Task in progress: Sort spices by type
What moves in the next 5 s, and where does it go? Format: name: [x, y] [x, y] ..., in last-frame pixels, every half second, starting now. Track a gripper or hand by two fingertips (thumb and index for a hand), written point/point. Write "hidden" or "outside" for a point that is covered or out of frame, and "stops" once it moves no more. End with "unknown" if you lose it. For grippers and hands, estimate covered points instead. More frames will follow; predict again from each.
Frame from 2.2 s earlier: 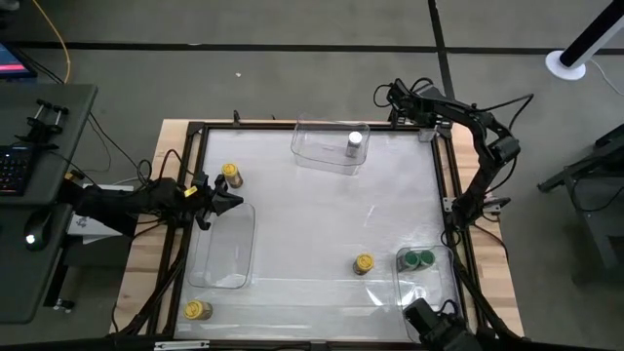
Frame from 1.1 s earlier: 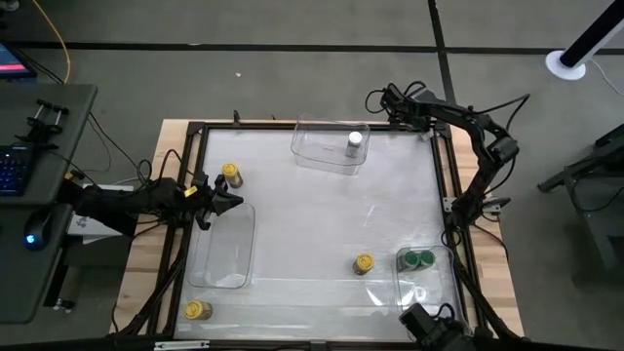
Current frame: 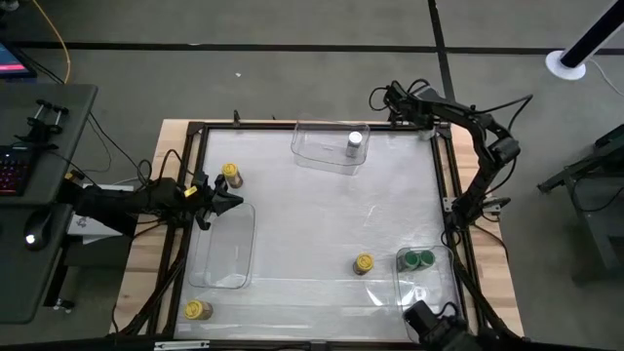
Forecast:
robot's right gripper: [428, 126]/[428, 126] [422, 129]/[422, 129] [420, 132]/[420, 132] [418, 134]/[418, 134] [415, 131]/[415, 131] [407, 150]/[407, 150] [411, 141]/[411, 141] [415, 140]/[415, 140] [419, 138]/[419, 138] [413, 140]/[413, 140] [406, 145]/[406, 145]

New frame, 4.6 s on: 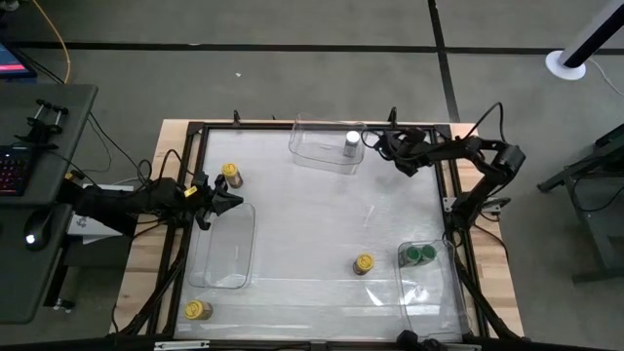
robot's right gripper: [412, 141]/[412, 141] [405, 147]/[405, 147] [398, 168]/[398, 168] [393, 168]/[393, 168] [383, 153]/[389, 146] [380, 171]/[387, 155] [376, 170]/[381, 154] [377, 165]/[380, 155] [377, 166]/[382, 155] [380, 165]/[384, 154] [383, 161]/[387, 151]

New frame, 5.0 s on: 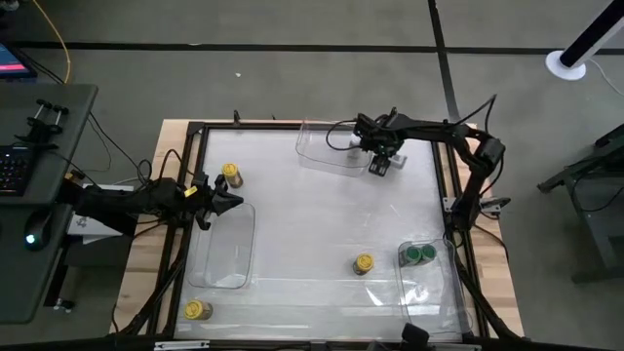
white-capped spice bottle: [394, 159] [401, 169] [394, 159] [401, 161] [400, 163] hidden hidden hidden [384, 165] stops
robot's right gripper: [383, 161]/[387, 151] [387, 169]/[394, 160] [388, 156]/[398, 152] [396, 158]/[406, 155] [393, 160]/[405, 157] [381, 158]/[394, 153] [377, 155]/[390, 148] [386, 154]/[397, 149] [382, 159]/[392, 153] [382, 164]/[392, 156] [376, 150]/[385, 140]

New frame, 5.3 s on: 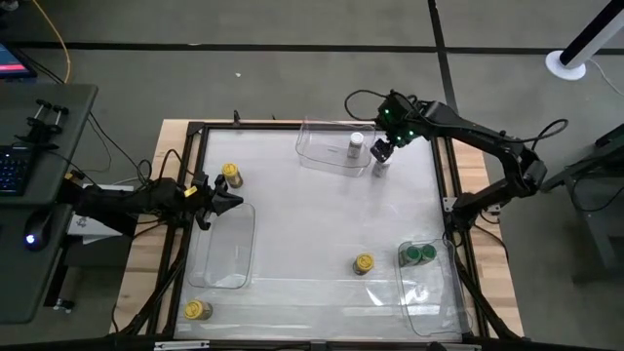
white-capped spice bottle: [382, 165] [380, 165] [380, 164] [379, 162] hidden [371, 119] [338, 128] [340, 134] [347, 137] [353, 141] [356, 143]
white-capped spice bottle: [355, 145] [355, 145] [355, 145] [355, 145] [355, 145] [355, 145] [355, 145] [357, 146] [362, 147] [367, 148] [370, 149]
hand: outside outside outside outside outside outside [351, 349]/[370, 341] [358, 349]/[377, 339] [365, 349]/[384, 336] [369, 349]/[388, 335] [372, 349]/[391, 337]
robot's right gripper: [377, 150]/[387, 140] [382, 158]/[397, 145] [379, 171]/[390, 156] [378, 171]/[386, 155] [392, 169]/[396, 159] [368, 123]/[375, 113] [334, 140]/[338, 130] [342, 141]/[345, 130] [350, 145]/[353, 134] [354, 150]/[357, 140] [355, 154]/[358, 143]

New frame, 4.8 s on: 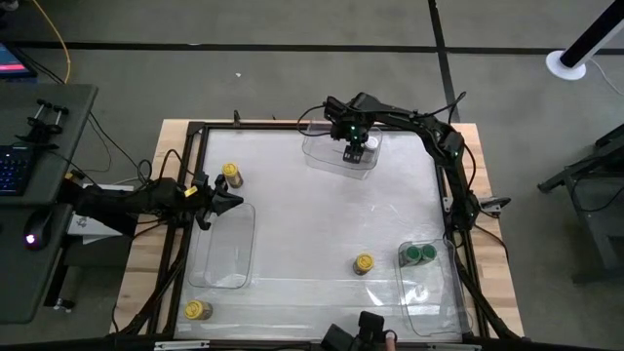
robot's right gripper: [355, 153]/[358, 142] [353, 153]/[356, 142] [352, 152]/[356, 141] [356, 153]/[360, 141] [357, 154]/[361, 136] [343, 129]/[349, 110] [340, 147]/[348, 130] [347, 219]/[348, 197] [366, 257]/[367, 232] [373, 265]/[373, 264] [364, 262]/[364, 262]

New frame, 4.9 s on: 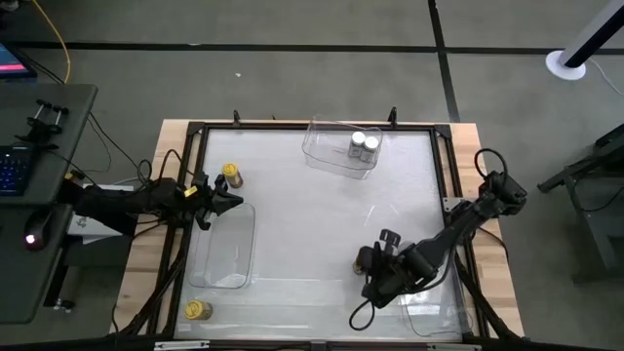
yellow-capped spice bottle: [363, 264] [363, 264] hidden hidden hidden hidden hidden hidden hidden [291, 250] [260, 240]
robot's right gripper: [365, 262]/[365, 262] [365, 262]/[365, 262] [359, 260]/[359, 260] [348, 256]/[348, 256] [353, 257]/[353, 257] [355, 263]/[356, 257] [361, 269]/[365, 245] [358, 273]/[361, 249] [349, 269]/[351, 256] [283, 252]/[286, 239] [249, 245]/[252, 233]

